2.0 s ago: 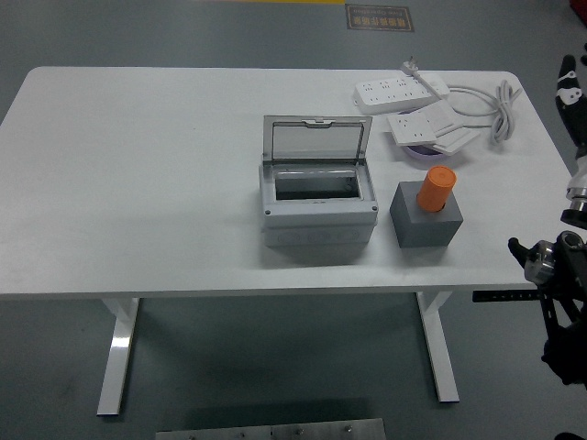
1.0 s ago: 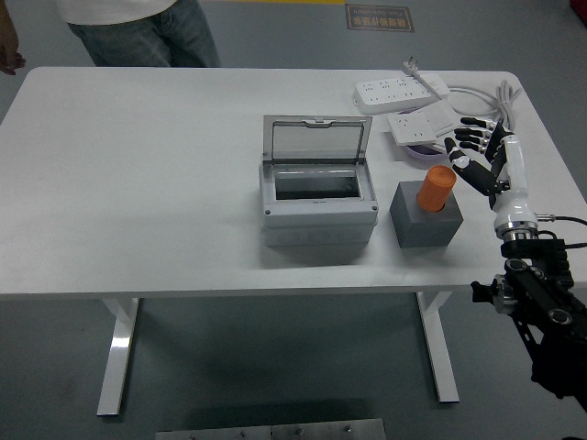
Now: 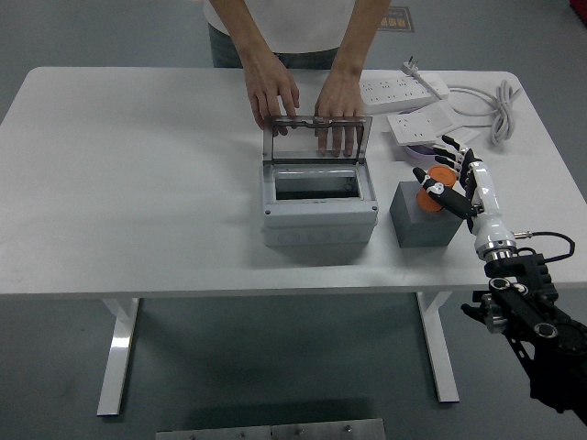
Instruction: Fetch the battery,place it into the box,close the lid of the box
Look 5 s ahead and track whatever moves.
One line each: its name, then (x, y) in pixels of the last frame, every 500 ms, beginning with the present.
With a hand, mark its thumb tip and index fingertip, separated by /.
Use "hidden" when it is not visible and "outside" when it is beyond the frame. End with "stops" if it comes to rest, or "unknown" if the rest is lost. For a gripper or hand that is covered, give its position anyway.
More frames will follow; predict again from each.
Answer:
orange cylindrical battery: (436, 189) (436, 189) (438, 189) (440, 190) (433, 185) (432, 177) (434, 165) (421, 148) (388, 151) (356, 163) (326, 161)
robot hand: (415, 170)/(443, 137) (411, 180)/(436, 148) (418, 179)/(435, 154) (427, 178)/(430, 165) (418, 173)/(416, 158) (415, 164)/(411, 148) (412, 152)/(410, 139) (395, 143)/(391, 131) (364, 157)/(359, 144) (339, 176)/(332, 160) (309, 176)/(300, 159)
human hand on the left: (296, 104)/(293, 125) (298, 117)/(298, 150) stops
human hand on the right: (317, 131)/(322, 152) (314, 121)/(321, 153) (314, 118)/(321, 154) (313, 115)/(321, 155) stops

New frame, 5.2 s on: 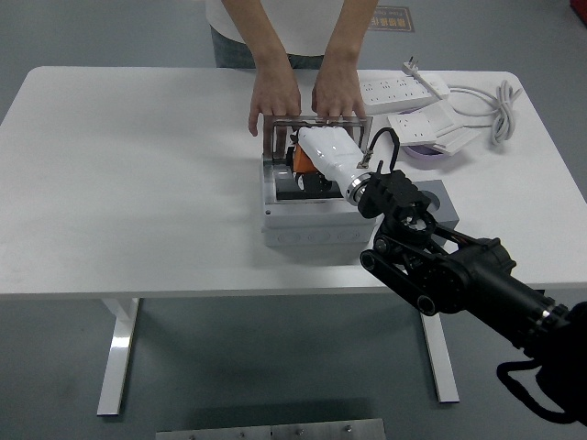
orange cylindrical battery: (314, 160) (309, 162) (308, 167) (310, 166) (321, 176) (332, 188) (332, 187) (315, 192) (304, 195) stops
robot hand: (297, 176)/(288, 159) (291, 177)/(282, 160) (288, 181)/(281, 166) (289, 180)/(282, 165) (279, 179)/(284, 165) (270, 170)/(287, 156) (280, 152)/(299, 140) (304, 145)/(326, 142) (326, 106)/(335, 114) (333, 84)/(335, 96) (317, 92)/(331, 93)
human hand on the right: (315, 114)/(320, 154) (315, 114)/(320, 154) (316, 114)/(320, 154) (316, 114)/(320, 154) (316, 114)/(320, 154) (318, 113)/(324, 147) (335, 145)/(350, 166) (360, 197)/(386, 212) (335, 151)/(348, 177) (311, 115)/(314, 151) (307, 112)/(310, 152)

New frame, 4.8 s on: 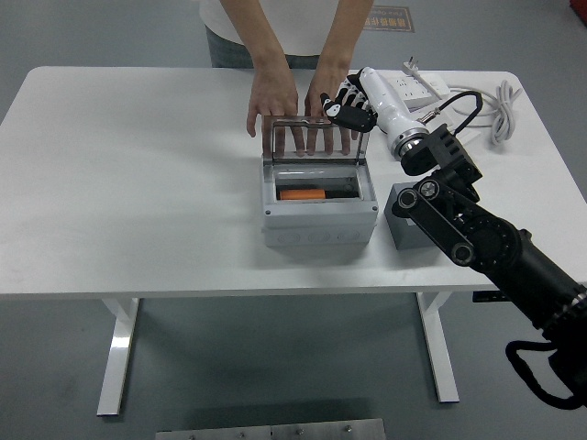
transparent hinged box lid: (316, 139) (316, 139) (316, 139) (316, 140) (316, 146) (316, 153) (316, 155) (316, 160) (317, 177) (317, 182) (317, 182)
robot hand: (324, 97)/(332, 104) (306, 85)/(330, 76) (299, 94)/(322, 87) (286, 117)/(310, 107) (290, 127)/(313, 119) (292, 136)/(315, 128) (294, 142)/(318, 135) (294, 150)/(320, 143) (294, 158)/(319, 153) (302, 151)/(323, 150) (348, 106)/(361, 108)
human hand on the left: (295, 121)/(301, 153) (295, 98)/(299, 140) outside outside outside outside (286, 110)/(294, 138) (291, 116)/(295, 140) (293, 116)/(295, 139) (235, 67)/(232, 83) outside
human hand on the right: (307, 114)/(310, 152) (307, 110)/(310, 152) (307, 113)/(301, 153) (304, 112)/(298, 154) (304, 113)/(298, 153) (304, 112)/(298, 149) (304, 112)/(298, 148) (304, 113)/(298, 150) (304, 112)/(297, 153) (304, 111)/(300, 151) (196, 51)/(205, 60)

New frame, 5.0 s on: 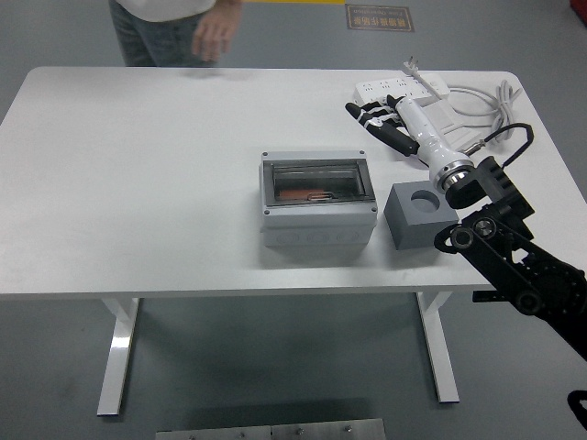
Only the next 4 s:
robot hand: (348, 106)/(361, 108) (473, 73)/(439, 88) (572, 107)/(570, 78) (585, 115)/(574, 76) (560, 81)/(554, 68) (542, 92)/(566, 66) (541, 87)/(572, 60) stops

